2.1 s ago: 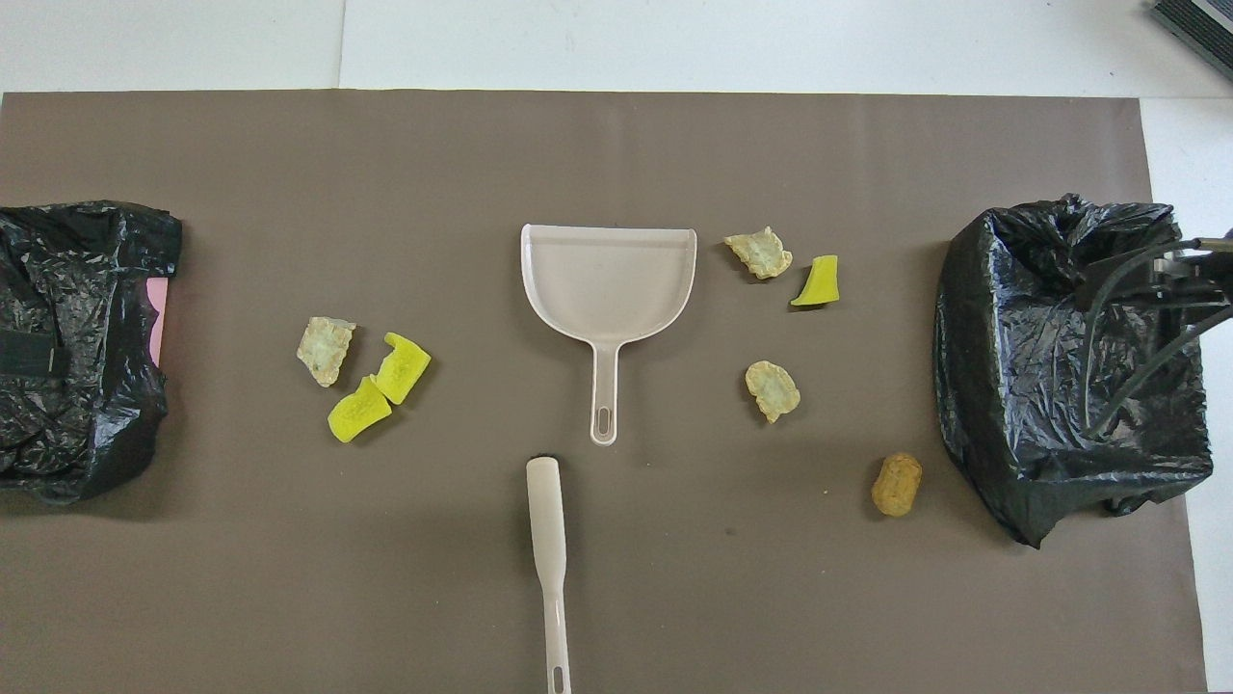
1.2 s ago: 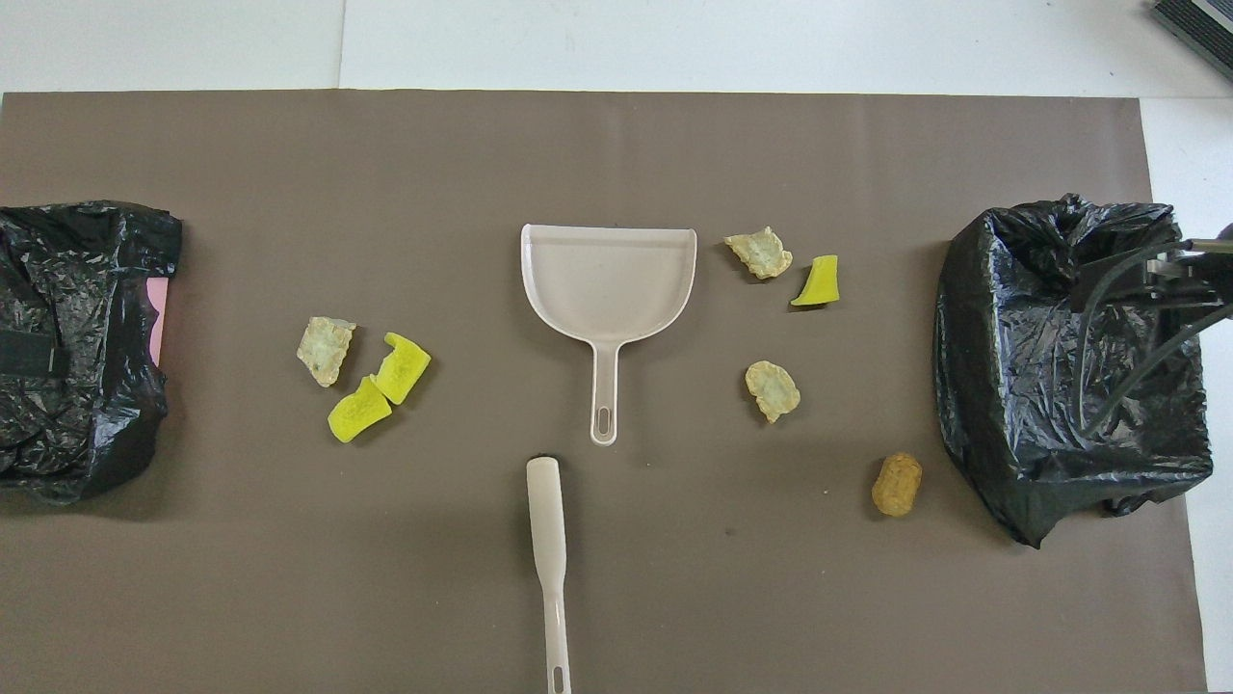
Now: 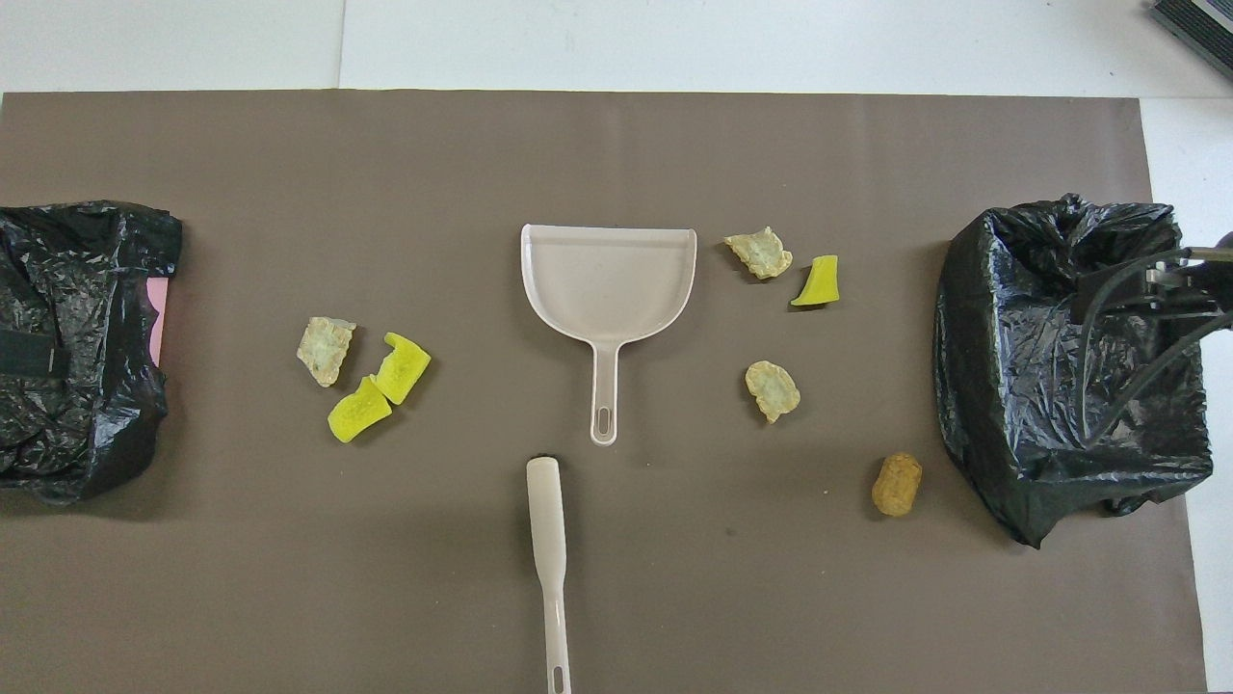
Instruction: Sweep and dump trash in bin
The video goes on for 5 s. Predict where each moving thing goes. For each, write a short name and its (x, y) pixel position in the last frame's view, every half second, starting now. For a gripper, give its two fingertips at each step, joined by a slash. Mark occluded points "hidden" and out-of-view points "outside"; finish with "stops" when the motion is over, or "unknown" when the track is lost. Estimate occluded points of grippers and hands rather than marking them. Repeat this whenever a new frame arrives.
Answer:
robot's left gripper: (54, 361)/outside (54, 361)/outside (54, 361)/outside (54, 361)/outside (55, 361)/outside (67, 363)/outside (104, 395)/outside (241, 511)/(131, 501) (336, 577)/(235, 568) (343, 580)/(244, 572) (344, 578)/(246, 570)
robot's right gripper: (1180, 323)/(1077, 312) (1180, 323)/(1077, 312) (1180, 323)/(1077, 312) (1180, 323)/(1078, 313) (1170, 324)/(1068, 315) (1024, 292)/(927, 298) (816, 291)/(733, 294) (714, 334)/(639, 329) (648, 373)/(578, 360) (632, 389)/(577, 381) (635, 390)/(583, 383)

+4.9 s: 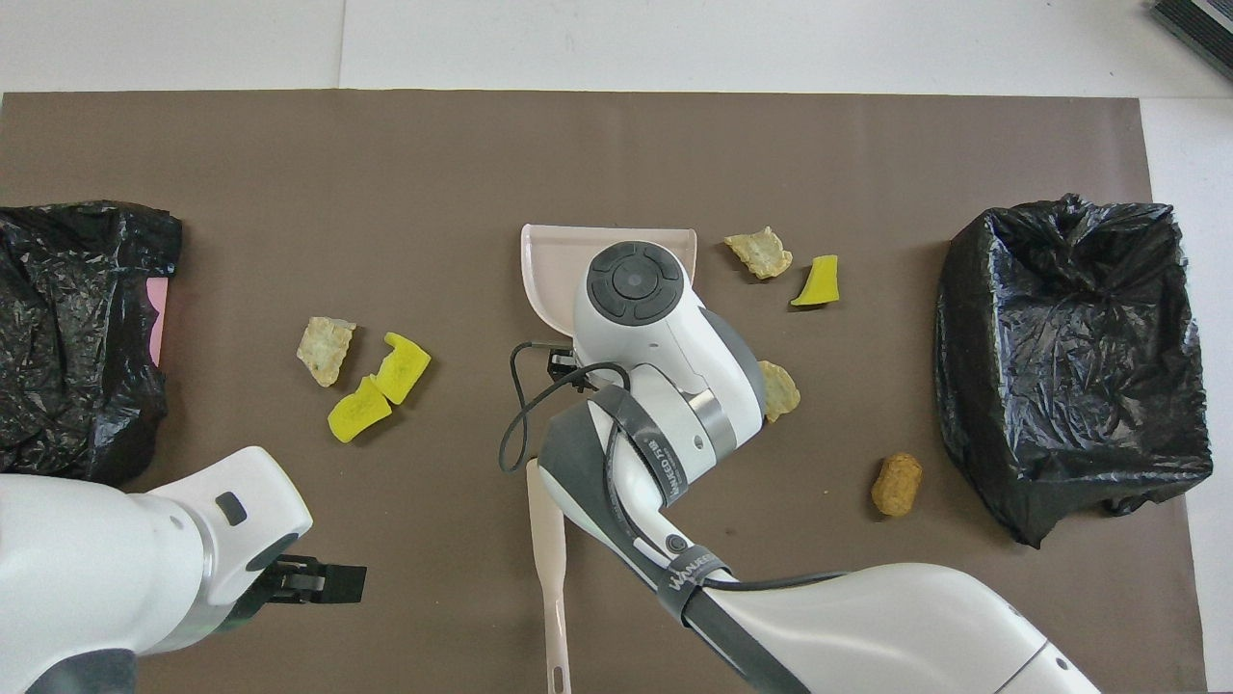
beige dustpan: (609, 301) (608, 303) (618, 303) (618, 306) (617, 307) (607, 273) (643, 250) (651, 270) (666, 287) (671, 302) (667, 339)
beige hand brush: (549, 569) (549, 569) (549, 569) (549, 569) (549, 569) (549, 569) (549, 569) (549, 569) (550, 569) (543, 564) (462, 527)
robot's left gripper: (344, 578)/(245, 570) (345, 578)/(246, 570) (347, 575)/(249, 568) (416, 565)/(322, 565) (446, 579)/(355, 580) (501, 597)/(417, 599) (574, 602)/(500, 606) (589, 622)/(516, 622) (580, 629)/(534, 629) (559, 633)/(538, 633) (488, 588)/(466, 591)
robot's right gripper: (634, 391)/(582, 384) (622, 390)/(595, 387) (621, 391)/(597, 388) (626, 396)/(597, 393) (626, 396)/(602, 395) (636, 371)/(612, 375) (719, 344)/(695, 354) (752, 344)/(734, 361) (777, 339)/(763, 361) (784, 343)/(772, 365) (798, 365)/(790, 389)

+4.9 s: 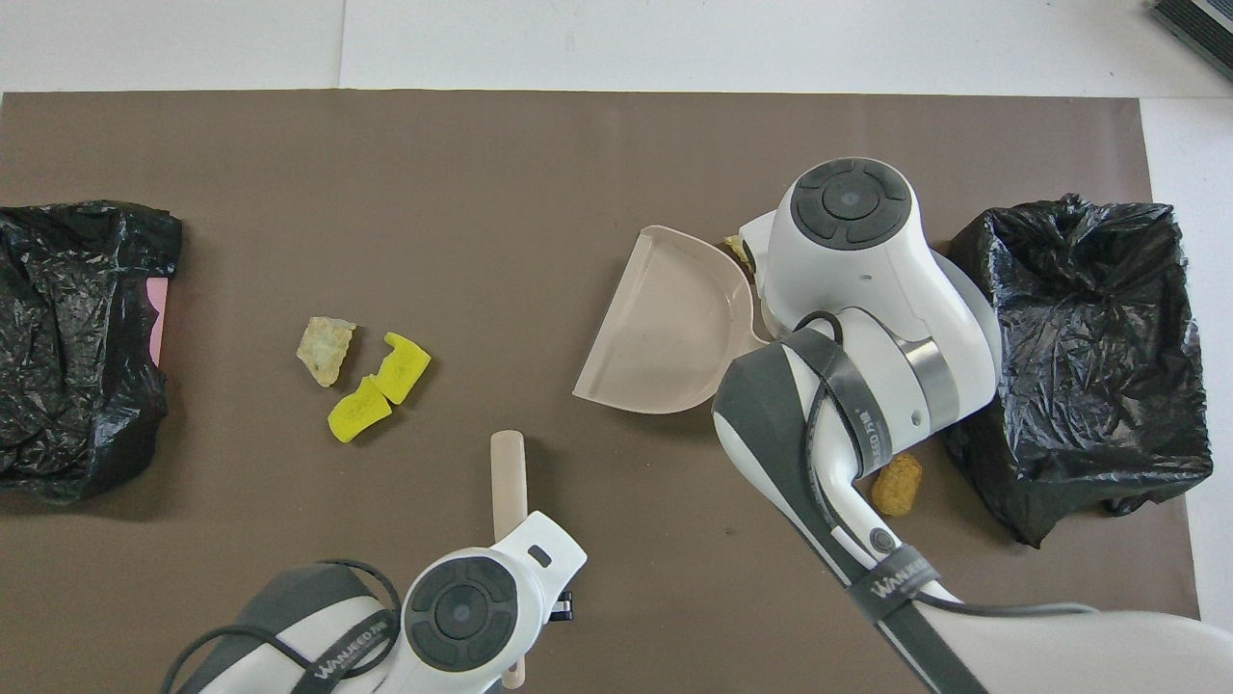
beige dustpan: (680, 326) (635, 370) (603, 401) (603, 401) (603, 401) (603, 401) (603, 401) (606, 382) (642, 348) (714, 323) (824, 324)
beige hand brush: (511, 549) (346, 472) (220, 397) (242, 376) (342, 409) (459, 449) (510, 452) (449, 432) (422, 458) (508, 515) (586, 554)
pale beige food scrap: (326, 349) (326, 349) (326, 349) (330, 349) (392, 368) (507, 403) (560, 412) (560, 388) (596, 354) (664, 329) (772, 330)
yellow sponge piece: (401, 366) (401, 366) (401, 366) (401, 366) (447, 383) (555, 416) (619, 430) (626, 408) (661, 375) (735, 353) (848, 354)
yellow sponge piece: (358, 409) (358, 409) (358, 409) (358, 409) (404, 427) (507, 460) (568, 468) (572, 443) (600, 410) (668, 390) (784, 396)
robot's left gripper: (522, 606)/(501, 608) (366, 543)/(342, 545) (207, 456)/(182, 457) (251, 426)/(229, 425) (338, 464)/(318, 462) (465, 512)/(446, 510) (530, 509)/(511, 506) (463, 489)/(441, 492) (410, 511)/(386, 516) (525, 588)/(501, 590) (622, 624)/(601, 625)
robot's right gripper: (797, 354)/(788, 378) (756, 385)/(750, 410) (706, 393)/(704, 417) (707, 392)/(706, 416) (707, 392)/(706, 416) (707, 391)/(706, 416) (708, 391)/(706, 416) (709, 386)/(707, 410) (748, 351)/(743, 376) (843, 332)/(838, 359) (956, 319)/(954, 347)

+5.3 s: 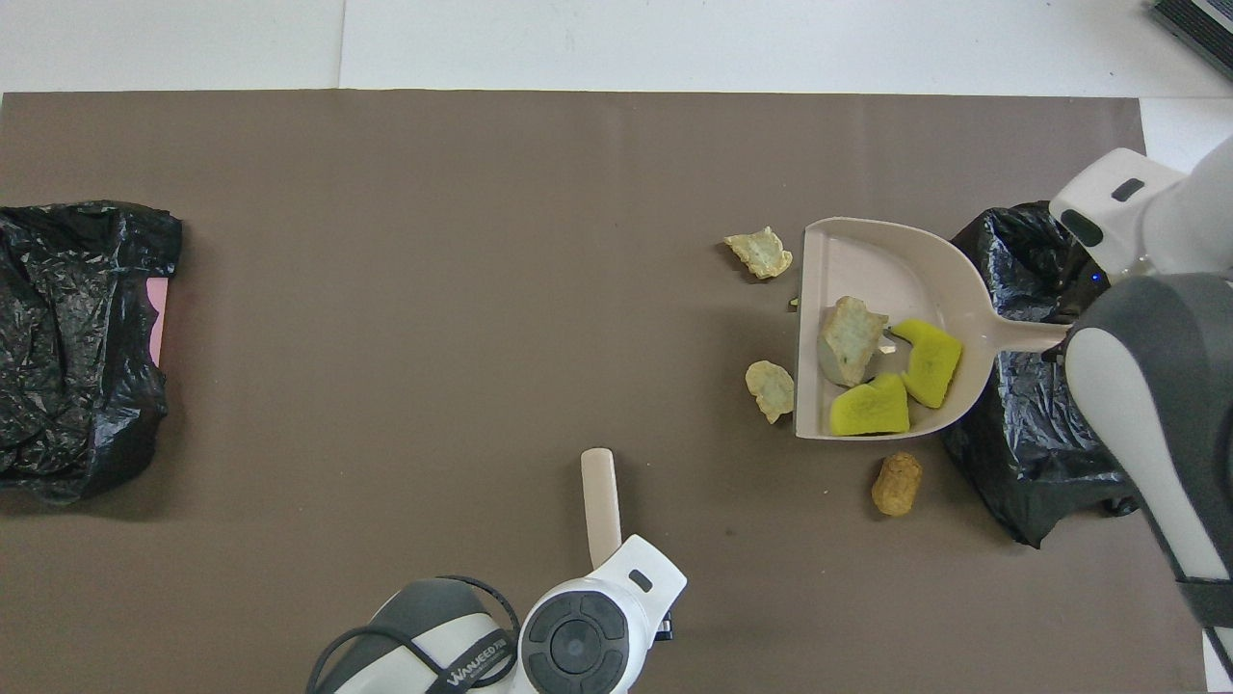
beige dustpan: (904, 332) (1023, 375) (1148, 392) (1209, 356) (1206, 343) (1189, 355) (1206, 361) (1216, 357) (1221, 354) (1213, 342) (1172, 335)
pale beige food scrap: (850, 339) (969, 383) (1101, 400) (1174, 366) (1132, 360) (1053, 378) stops
yellow sponge piece: (929, 360) (1048, 398) (1183, 412) hidden hidden (1193, 366) (1168, 377) (1165, 378) (1126, 388) (1129, 384) hidden
yellow sponge piece: (869, 407) (1002, 450) (1140, 468) (1203, 431) (1190, 414) (1143, 418) (1105, 424) stops
robot's left gripper: (623, 625)/(602, 626) (621, 625)/(600, 627) (629, 603)/(564, 615) (562, 490)/(491, 517) (429, 430)/(355, 457) (306, 415)/(227, 429) (205, 397)/(113, 401) (120, 382)/(5, 383) stops
robot's right gripper: (1046, 324)/(1047, 353) (1163, 351)/(1171, 380) outside outside outside outside outside outside outside outside outside

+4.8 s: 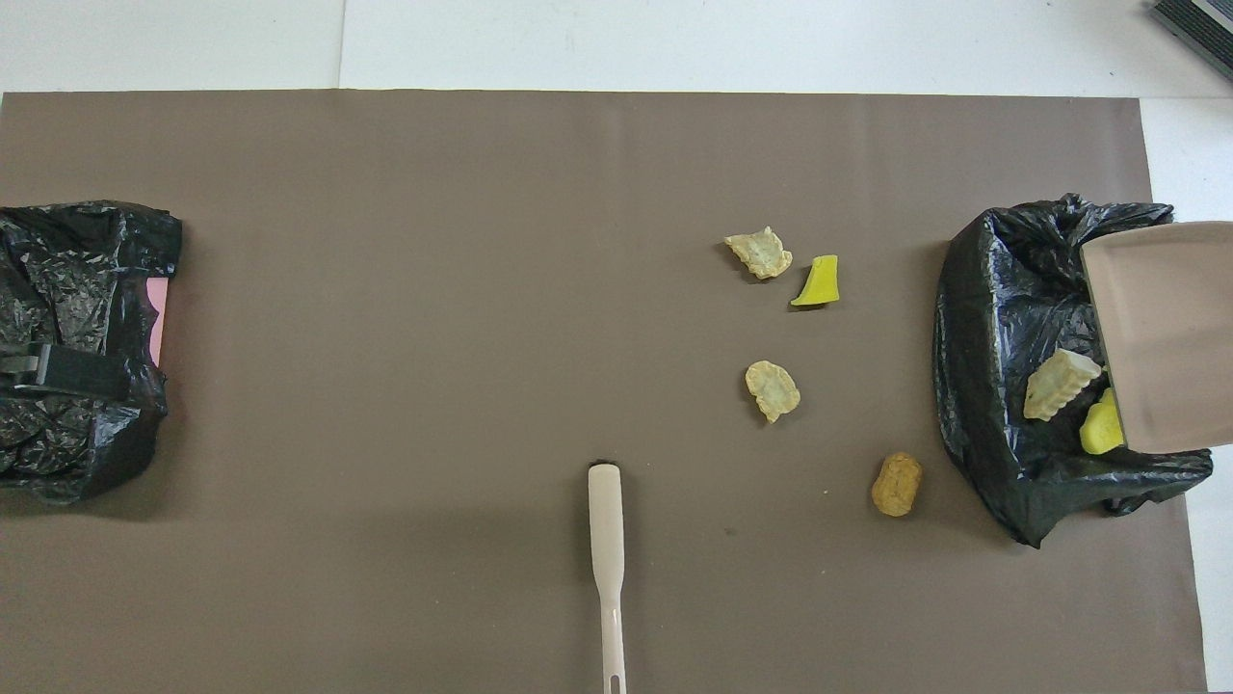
beige dustpan: (1200, 335) (1134, 334) (1026, 311) (910, 295) (776, 304) (642, 311) (616, 284) (600, 267) stops
robot's left gripper: (116, 386)/(0, 387) (116, 387)/(0, 388) (116, 387)/(0, 388) (116, 387)/(0, 388) (116, 387)/(0, 389) (116, 389)/outside (115, 391)/outside (114, 387)/outside (120, 320)/(4, 322) (298, 251)/(198, 261) (481, 274)/(395, 279)
robot's right gripper: outside outside (1192, 370)/(1178, 397) (1031, 385)/(1008, 405) (841, 432)/(812, 440) (677, 411)/(649, 413) (618, 374)/(593, 372) (610, 352)/(576, 348) (647, 361)/(573, 354) (683, 453)/(602, 450) (674, 565)/(595, 564)

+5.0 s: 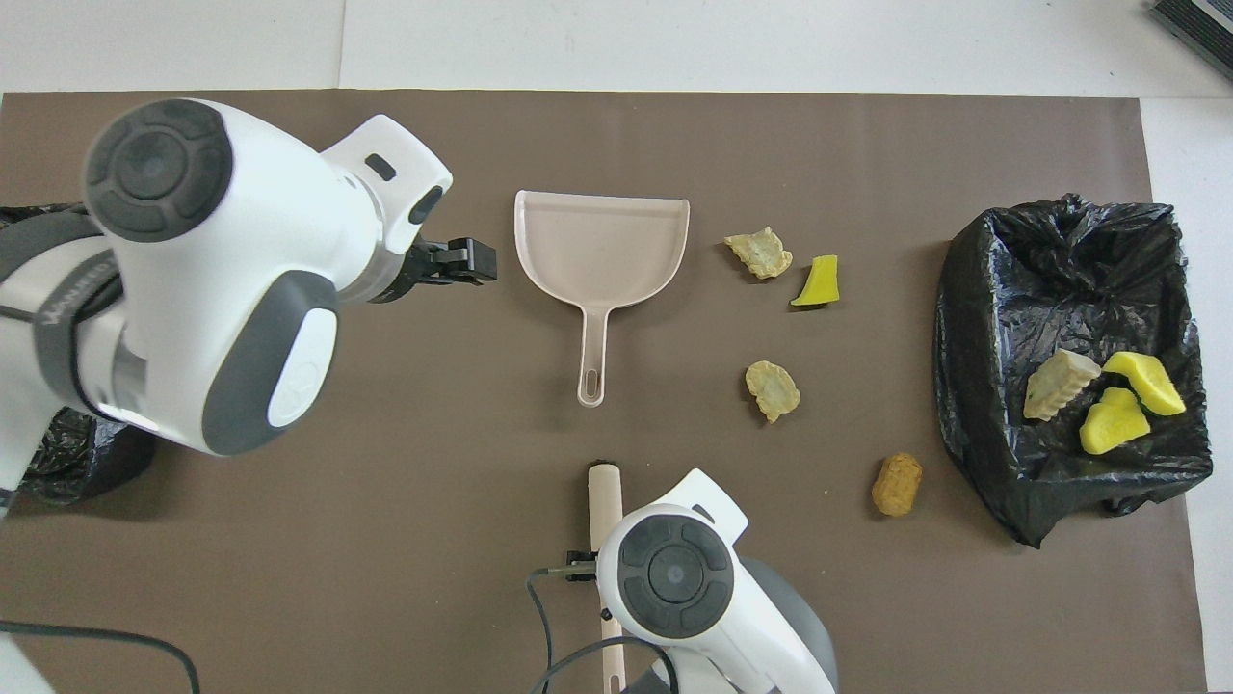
beige dustpan: (599, 266) (599, 266) (599, 266) (599, 266) (588, 264) (544, 233) (463, 260) (476, 347) (522, 383) stops
beige hand brush: (609, 573) (609, 573) (609, 573) (616, 574) (615, 570) (671, 553) (806, 513) (893, 525) (937, 555) (912, 561) (869, 529)
brown nugget: (896, 484) (896, 484) (896, 484) (896, 484) (896, 484) (896, 484) (896, 484) hidden (894, 483) (888, 479) (842, 454)
robot's left gripper: (484, 275)/(398, 280) (591, 302)/(516, 309) (629, 346)/(558, 350) (621, 358)/(562, 361) (598, 353)/(574, 355) (507, 328)/(483, 320) (361, 343)/(343, 323) (366, 404)/(357, 380) (415, 434)/(408, 411) stops
robot's right gripper: (674, 566)/(595, 565) (667, 605)/(590, 603) (657, 629)/(585, 625) (635, 625)/(605, 623) (621, 619)/(600, 618) (671, 602)/(649, 600) (812, 565)/(789, 561) (898, 573)/(875, 565) (947, 629)/(924, 620) (921, 621)/(899, 614) (877, 580)/(855, 576)

